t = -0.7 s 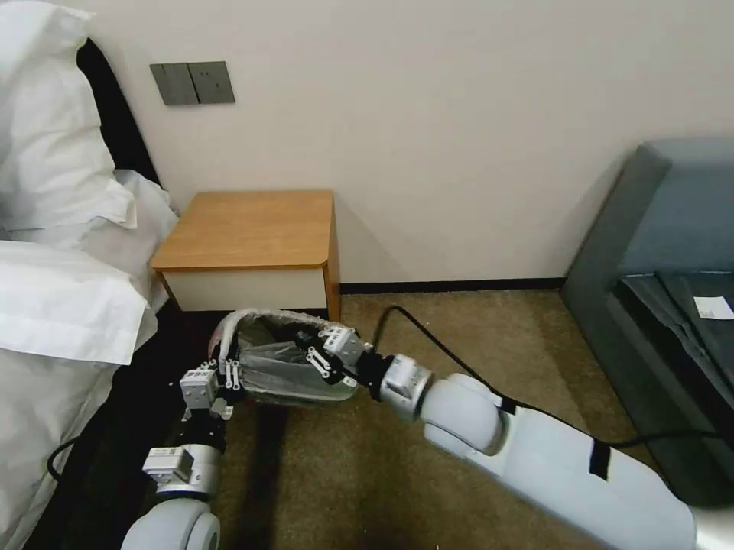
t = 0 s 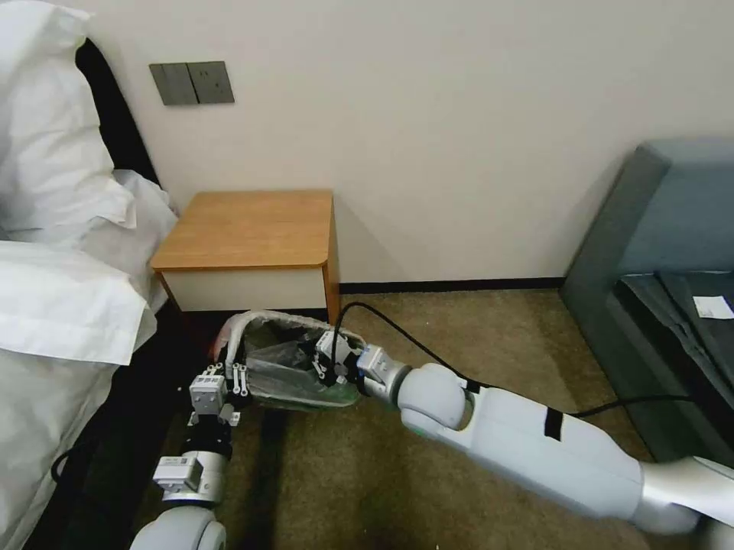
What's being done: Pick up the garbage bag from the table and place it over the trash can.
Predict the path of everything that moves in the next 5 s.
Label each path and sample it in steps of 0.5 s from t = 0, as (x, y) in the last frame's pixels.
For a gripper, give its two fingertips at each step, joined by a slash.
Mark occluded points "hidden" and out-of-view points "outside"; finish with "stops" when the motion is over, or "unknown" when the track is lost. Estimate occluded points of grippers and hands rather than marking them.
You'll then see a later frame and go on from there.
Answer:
green trash can: (291, 363) (300, 360) (309, 357) (307, 364) (301, 369) (303, 375) (327, 396) (335, 407) (333, 411) (329, 413) (323, 414)
gray garbage bag: (291, 360) (300, 357) (309, 354) (307, 360) (300, 366) (303, 372) (327, 390) (335, 401) (333, 405) (328, 405) (321, 403)
robot's left gripper: (235, 336)/(242, 336) (236, 327)/(243, 327) (257, 330)/(264, 330) (246, 336)/(253, 336) (237, 346)/(243, 345) (231, 354)/(237, 353) (265, 383)/(270, 381) (272, 392)/(276, 390) (271, 395)/(275, 393) (269, 394)/(284, 389) (247, 395)/(287, 382)
robot's right gripper: (301, 348)/(300, 348) (289, 340)/(289, 340) (286, 333)/(286, 333) (281, 335)/(281, 335) (279, 353)/(279, 353) (278, 350)/(278, 350) (358, 292)/(354, 295) (450, 304)/(417, 312) (456, 319)/(406, 326) stops

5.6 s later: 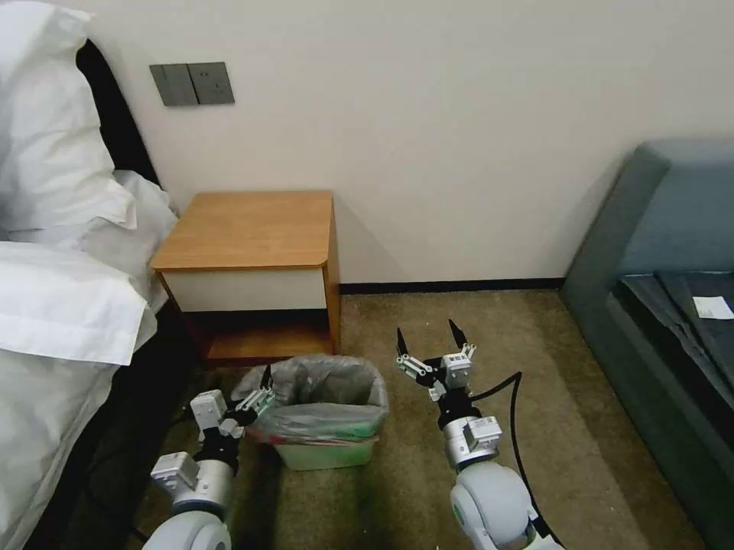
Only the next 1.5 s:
robot's left gripper: (221, 377)/(268, 365) (216, 358)/(266, 350) (213, 350)/(265, 346) (214, 350)/(265, 346)

